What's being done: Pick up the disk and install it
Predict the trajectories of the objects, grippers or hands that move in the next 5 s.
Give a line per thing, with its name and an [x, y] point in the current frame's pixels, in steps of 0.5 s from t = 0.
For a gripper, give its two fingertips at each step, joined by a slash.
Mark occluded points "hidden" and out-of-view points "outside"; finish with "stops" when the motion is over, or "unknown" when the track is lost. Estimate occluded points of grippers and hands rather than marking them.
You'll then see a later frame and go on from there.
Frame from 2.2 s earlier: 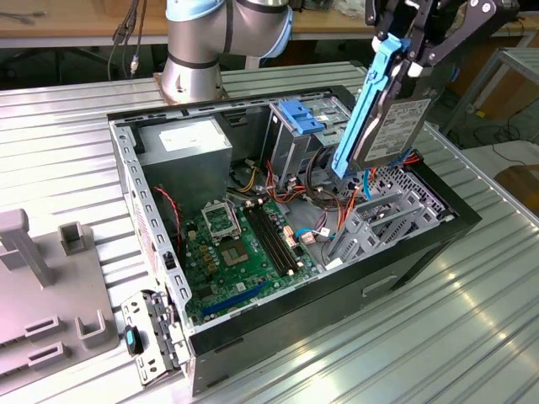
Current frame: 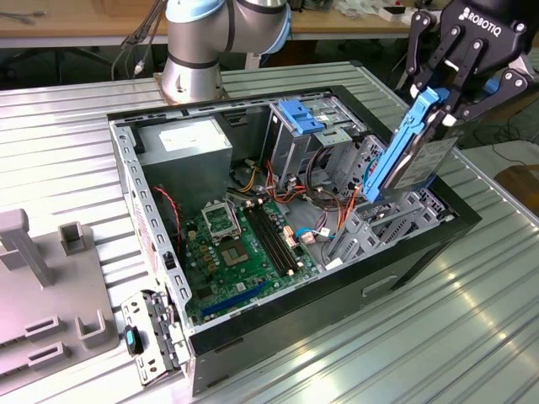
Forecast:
hard disk in blue caddy: [424, 144] [420, 151] [418, 155] [416, 159] [415, 161] [413, 164] [411, 166] stops
gripper: [416, 118]/[433, 133] [413, 127]/[430, 142] [411, 133]/[427, 148] [410, 135]/[426, 150] [409, 138]/[424, 153] [407, 141]/[422, 156] [405, 143]/[420, 158] stops

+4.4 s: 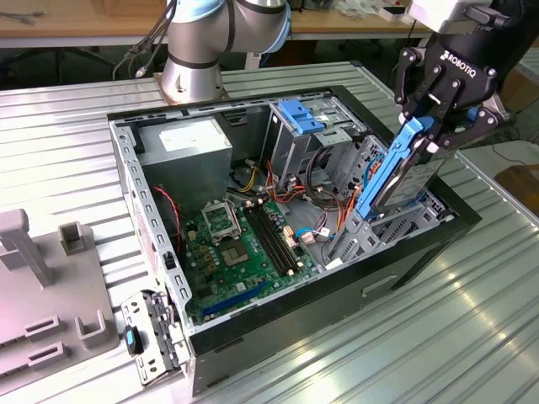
hard disk in blue caddy: [410, 166] [410, 168] [409, 170] [410, 171] [410, 171] [411, 171] [410, 171] [408, 173] [406, 175] [405, 178] [403, 180]
gripper: [405, 143]/[420, 158] [404, 145]/[419, 160] [403, 147]/[418, 162] [404, 147]/[419, 163] [407, 147]/[422, 162] [408, 146]/[422, 162] [402, 148]/[417, 163] [397, 151]/[412, 166] [396, 153]/[410, 169] [395, 155]/[409, 171] [393, 157]/[407, 173]

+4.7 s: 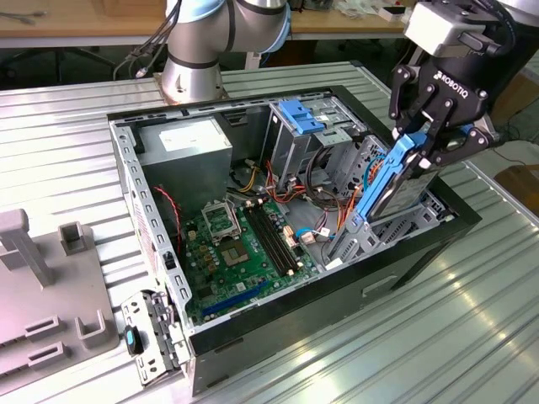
hard disk in blue caddy: [404, 178] [403, 181] [401, 183] [400, 185] [399, 188] [397, 192] [394, 197] [392, 201] [390, 204] [388, 207] [387, 209]
gripper: [394, 156]/[408, 172] [393, 158]/[407, 174] [391, 161]/[405, 177] [389, 165]/[403, 180] [388, 168]/[401, 183] [386, 172]/[399, 187] [385, 177]/[398, 193] [383, 183]/[396, 198] [382, 187]/[394, 202] [380, 191]/[393, 206] [379, 194]/[391, 210]

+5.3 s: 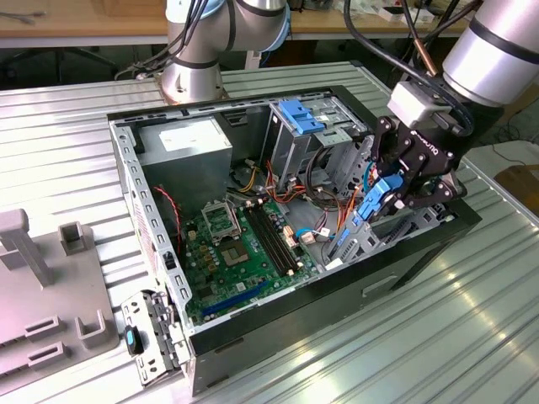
hard disk in blue caddy: [386, 210] [386, 211] [385, 211] [385, 212] [385, 212] [379, 221] [371, 232] stops
gripper: [378, 196]/[390, 211] [378, 196]/[390, 211] [377, 194]/[391, 213] [377, 194]/[391, 213] [377, 194]/[391, 213] [377, 193]/[392, 212] [376, 191]/[394, 214] [379, 193]/[395, 212] [395, 200]/[395, 201] [403, 198]/[404, 198] [405, 198]/[406, 198]

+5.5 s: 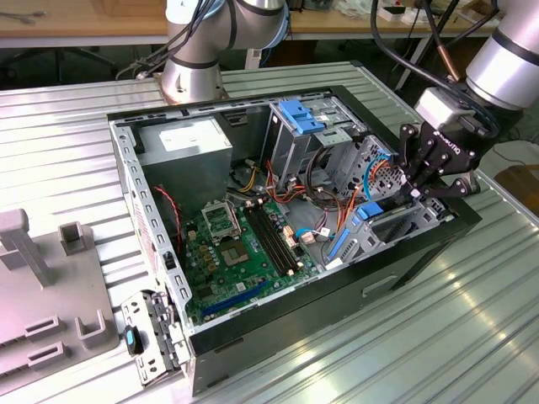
gripper: [405, 198]/[406, 198] [408, 194]/[408, 195] [416, 185]/[416, 185] [417, 186]/[417, 186] [418, 187]/[418, 187] [419, 187]/[419, 187] [419, 188]/[420, 188] stops

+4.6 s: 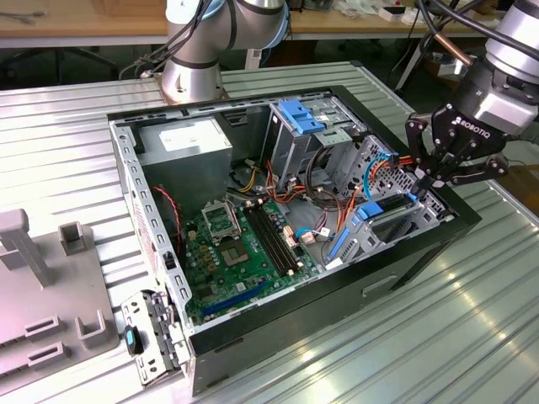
gripper: [421, 189]/[422, 190] [422, 190]/[422, 190] [422, 190]/[423, 190] [427, 188]/[427, 188] [436, 184]/[436, 184] [443, 178]/[444, 178] [440, 170]/[441, 170] [429, 159]/[429, 160] [421, 151]/[422, 151] [415, 144]/[416, 144] [411, 139]/[411, 139]

